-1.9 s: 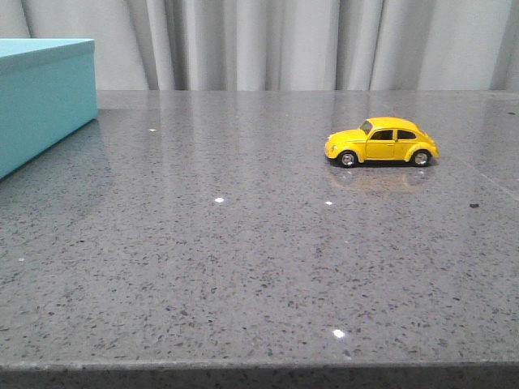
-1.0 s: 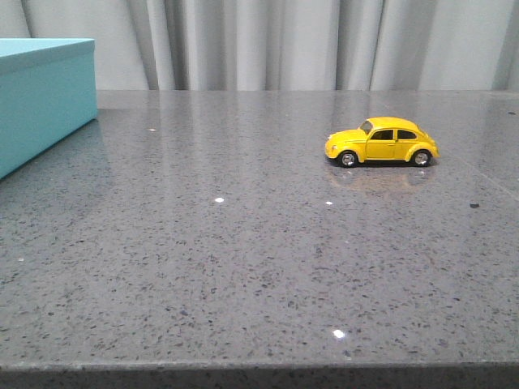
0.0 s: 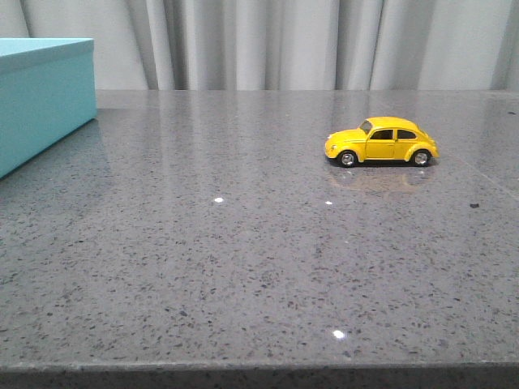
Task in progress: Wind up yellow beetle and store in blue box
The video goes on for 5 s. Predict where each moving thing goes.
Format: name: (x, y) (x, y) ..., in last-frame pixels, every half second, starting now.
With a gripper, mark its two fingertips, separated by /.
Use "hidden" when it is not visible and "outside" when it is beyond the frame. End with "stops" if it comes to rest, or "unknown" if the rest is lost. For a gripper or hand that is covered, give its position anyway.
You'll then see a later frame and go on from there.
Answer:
yellow beetle toy car: (382, 143) (382, 143) (382, 143) (382, 143) (382, 143) (376, 143) (389, 143) (435, 143) (307, 143) (179, 143) (101, 143)
robot's right gripper: outside outside outside outside/(508, 11) (348, 59)/(402, 71) (342, 111)/(394, 119) (345, 122)/(397, 128) (443, 125)/(501, 123) (402, 32)/(461, 36) (405, 13)/(465, 21) outside

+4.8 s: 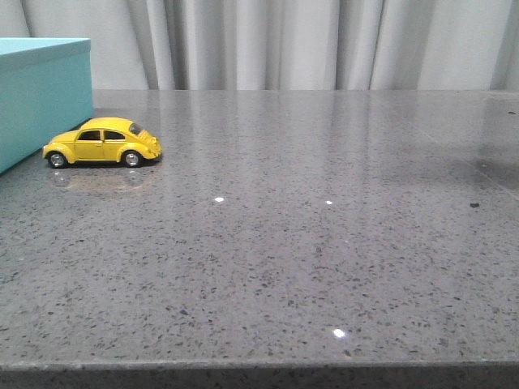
yellow beetle toy car: (102, 143) (100, 143) (99, 143) (98, 143) (98, 143) (112, 85) hidden hidden hidden hidden hidden
robot's left gripper: outside outside (95, 23)/(112, 42) (105, 107)/(111, 131) (107, 133)/(111, 153) (112, 105)/(116, 118) outside outside outside outside outside

